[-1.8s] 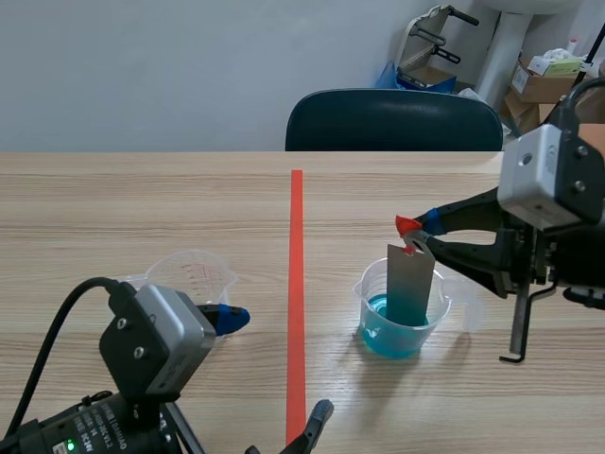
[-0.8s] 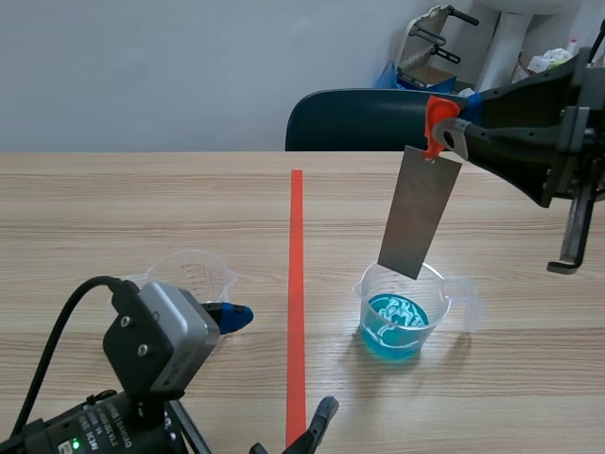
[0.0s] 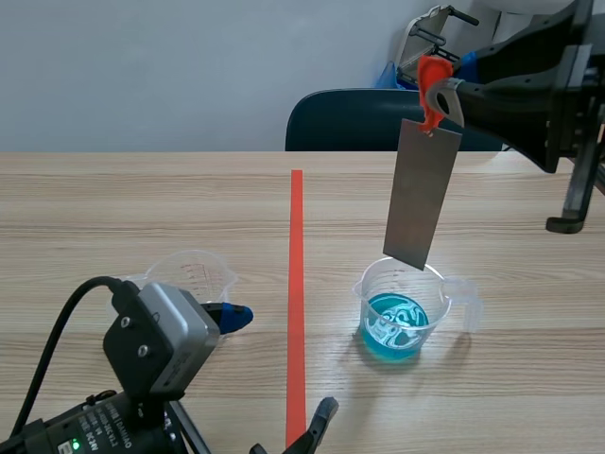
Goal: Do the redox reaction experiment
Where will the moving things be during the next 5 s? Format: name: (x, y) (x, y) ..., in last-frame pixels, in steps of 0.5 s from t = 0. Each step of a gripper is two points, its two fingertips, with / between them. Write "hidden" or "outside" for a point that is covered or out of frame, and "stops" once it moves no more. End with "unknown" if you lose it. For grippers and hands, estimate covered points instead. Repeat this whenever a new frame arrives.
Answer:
metal plate with red tab: (423, 174) (419, 188) stops
robot's left gripper: (244, 308)/(320, 379) (244, 308)/(320, 379) (244, 308)/(320, 379) (244, 308)/(320, 379) (244, 308)/(320, 379) (244, 308)/(320, 379) (244, 308)/(320, 379) (244, 308)/(320, 379) (244, 308)/(320, 379) (246, 310)/(317, 376) (313, 283)/(313, 283)
robot's right gripper: (437, 90)/(438, 88) (427, 101)/(428, 99) stops

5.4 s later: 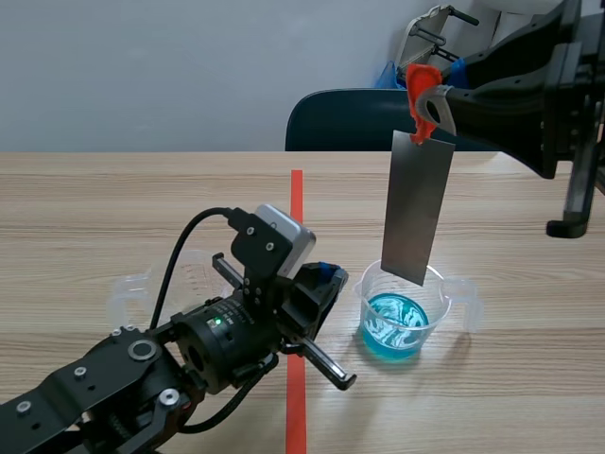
robot's left gripper: (333, 264)/(333, 264) (367, 257)/(367, 257) (332, 270)/(332, 270) (187, 308)/(187, 308) (48, 342)/(48, 342) outside/(17, 360) outside/(31, 352) outside/(35, 349) stops

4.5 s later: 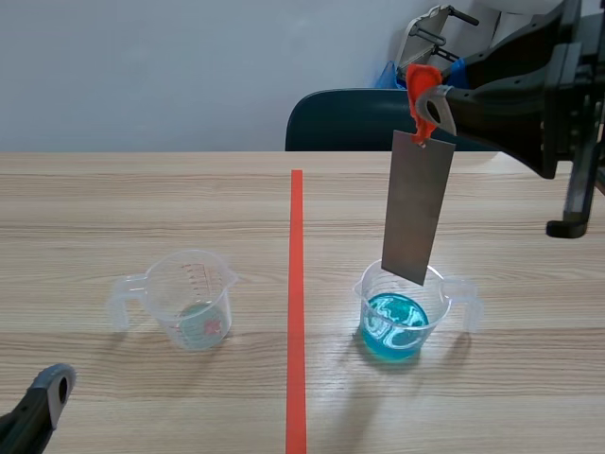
metal plate with red tab: (418, 187) (418, 187) (418, 187) (418, 187) (418, 187) (419, 158) (370, 136) (280, 126) (210, 141) (162, 155) (128, 165)
robot's right gripper: (427, 99)/(428, 97) (427, 99)/(428, 97) (427, 99)/(428, 97) (427, 99)/(428, 97) (427, 99)/(428, 97) (429, 88)/(430, 86) (383, 47)/(384, 45) (264, 33)/(265, 31) (184, 39)/(185, 38) (121, 58)/(123, 56) (73, 73)/(75, 72)

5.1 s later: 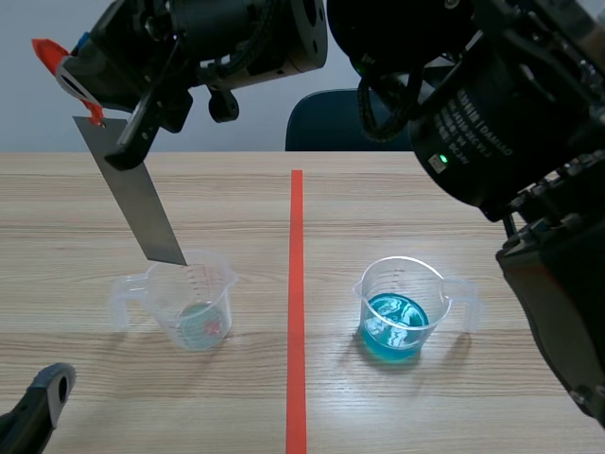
metal plate with red tab: (122, 166) (125, 168) (127, 170) (128, 170) (128, 170) (128, 170) (128, 170) (128, 170) (128, 170) (130, 173) (151, 187)
robot's right gripper: (72, 73)/(74, 71) (80, 77)/(82, 75) (80, 77)/(82, 75) (80, 77)/(82, 75) (80, 77)/(82, 75) (80, 77)/(82, 75) (80, 77)/(82, 75) (80, 77)/(82, 75) (80, 77)/(82, 75) (82, 81)/(84, 79) (111, 104)/(112, 103)

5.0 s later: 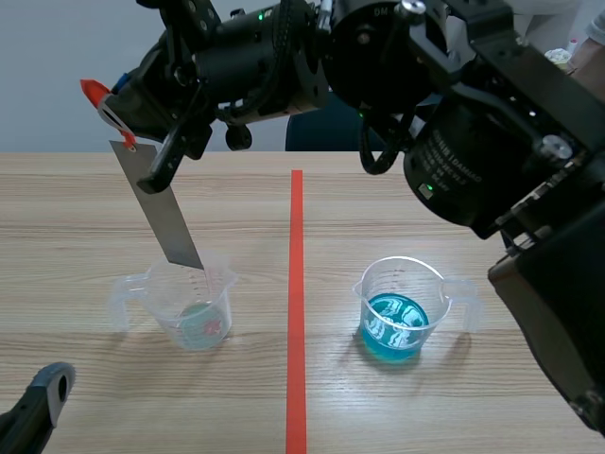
metal plate with red tab: (151, 187) (173, 231) (174, 257) (177, 277) (172, 307) (166, 323) stops
robot's right gripper: (111, 104)/(112, 103) (141, 166)/(142, 164) (136, 203)/(137, 201) (145, 222)/(148, 211) (118, 317)/(132, 219) (113, 344)/(125, 242) stops

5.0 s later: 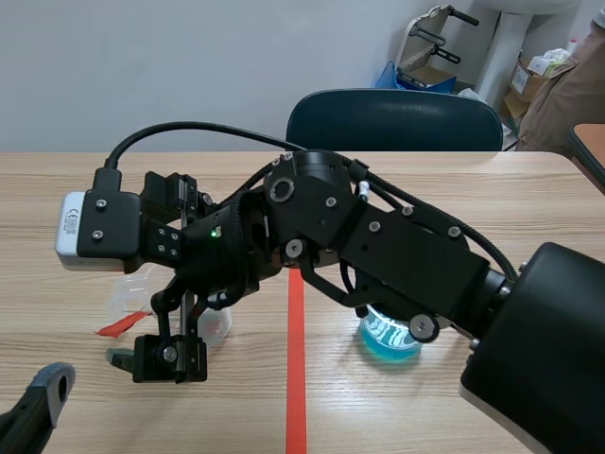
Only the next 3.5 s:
robot's left gripper: outside/(35, 350) outside/(35, 350) outside/(35, 350) outside/(44, 312) outside/(30, 236) outside/(32, 187) outside/(35, 194) outside/(35, 194)
robot's right gripper: (113, 344)/(125, 242) (113, 344)/(125, 242) (145, 341)/(164, 243) (248, 287)/(308, 193) (390, 250)/(473, 173) (408, 237)/(496, 161) (418, 225)/(510, 154) (439, 204)/(541, 143)

